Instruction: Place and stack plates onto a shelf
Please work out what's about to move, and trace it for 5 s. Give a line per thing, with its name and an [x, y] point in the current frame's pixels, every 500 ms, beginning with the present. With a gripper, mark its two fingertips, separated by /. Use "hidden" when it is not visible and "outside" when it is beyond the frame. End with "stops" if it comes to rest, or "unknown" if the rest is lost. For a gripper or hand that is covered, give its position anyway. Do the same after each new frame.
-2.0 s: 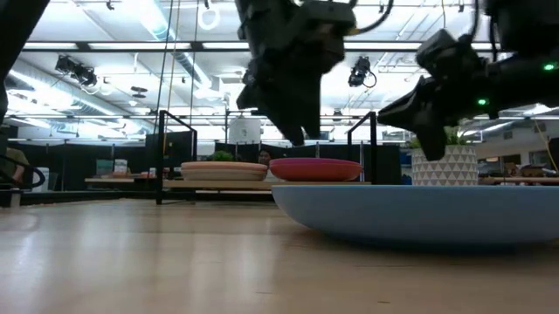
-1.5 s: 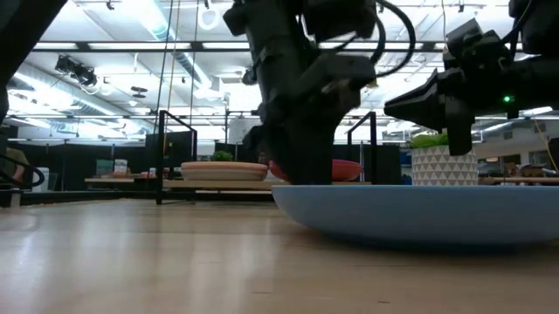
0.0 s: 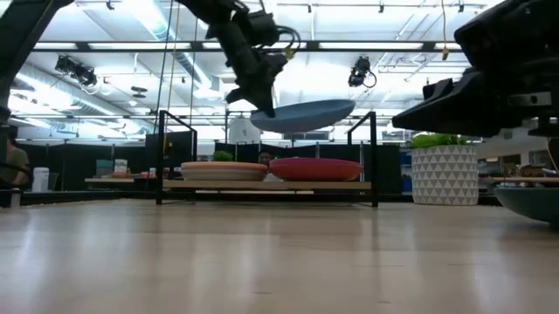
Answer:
light blue plate: [303, 116] [305, 136] [310, 151] [314, 159] stops
dark teal plate: [552, 205] [552, 205] [552, 205] [552, 205] [552, 205] [552, 205] [552, 205] [552, 205] [548, 205] [507, 195] [376, 137]
robot's left gripper: [273, 116]/[273, 116] [278, 133]/[278, 133] [288, 136]/[292, 134] [301, 126]/[302, 122] [290, 131]/[290, 124] [311, 159]/[307, 158] [294, 153]/[287, 155] [287, 156]/[279, 159] [279, 153]/[271, 156] [273, 141]/[264, 143] [260, 140]/[247, 141]
robot's right gripper: [396, 122]/[394, 122] [389, 117]/[388, 117] [389, 120]/[388, 120] [391, 133]/[390, 132] [378, 130]/[377, 128] [362, 157]/[361, 156] [416, 162]/[413, 162] [506, 164]/[482, 167] [527, 199]/[509, 200] [478, 189]/[478, 189] [355, 121]/[355, 121]

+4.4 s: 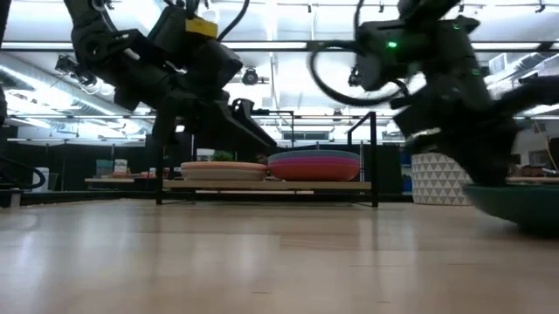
dark teal plate: [533, 207] [402, 148] [317, 112] [311, 121] [314, 148] [314, 154] stops
robot's left gripper: [275, 145]/[267, 147] [266, 141]/[254, 142] [247, 139]/[236, 136] [245, 130]/[233, 122] [253, 127]/[246, 121] [252, 128]/[245, 124] [205, 130]/[200, 125] [85, 153]/[66, 135] outside outside outside
robot's right gripper: [501, 198]/[500, 198] [372, 133]/[372, 133] [325, 107]/[325, 107] [327, 114]/[327, 114] [328, 134]/[329, 135] [324, 123]/[325, 123] [289, 111]/[290, 112] [272, 122]/[272, 122] [275, 126]/[274, 126] [273, 123]/[272, 123] [287, 142]/[286, 142]

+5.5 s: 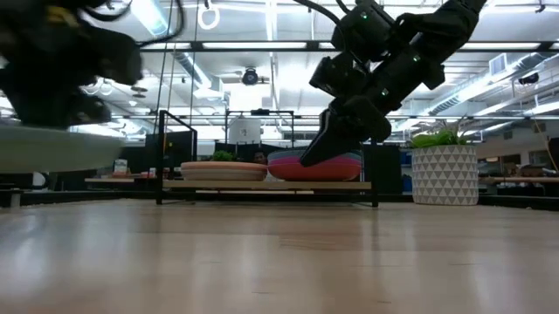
pale green plate: [31, 150] [178, 97] [224, 125] [229, 137] [228, 146] [225, 153] [222, 161] stops
robot's left gripper: [46, 155]/[45, 155] [184, 109]/[184, 108] [219, 116]/[219, 116] [228, 126]/[228, 126] [225, 140]/[225, 140] [231, 139]/[231, 139] [250, 156]/[251, 157] [233, 166]/[236, 167] [224, 154]/[226, 154] [198, 166]/[198, 167] [213, 149]/[214, 149]
robot's right gripper: [303, 162]/[302, 162] [304, 160]/[303, 159] [308, 157]/[307, 156] [310, 153]/[310, 152] [310, 152]/[310, 152] [315, 156]/[315, 156] [328, 166]/[329, 164] [342, 159]/[342, 156] [348, 157]/[348, 154] [363, 142]/[364, 140] [369, 126]/[368, 125]

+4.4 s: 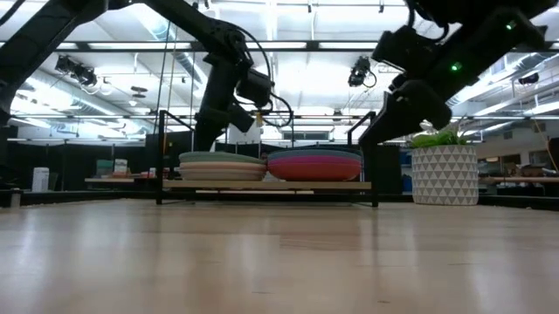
robot's left gripper: [200, 161]/[201, 162] [205, 158]/[206, 159] [255, 132]/[256, 131] [259, 123]/[258, 121] [229, 104]/[225, 101] [199, 77]/[195, 71] [185, 63]/[178, 57] [161, 66]/[153, 59] [130, 58]/[118, 49] [107, 21]/[87, 6] [109, 23]/[90, 4]
robot's right gripper: [360, 145]/[360, 142] [369, 129]/[368, 128] [381, 128]/[380, 127] [395, 111]/[393, 111] [416, 73]/[414, 76] [423, 45]/[423, 47] [429, 40]/[428, 43] [432, 82]/[431, 86] [432, 81]/[431, 84] stops

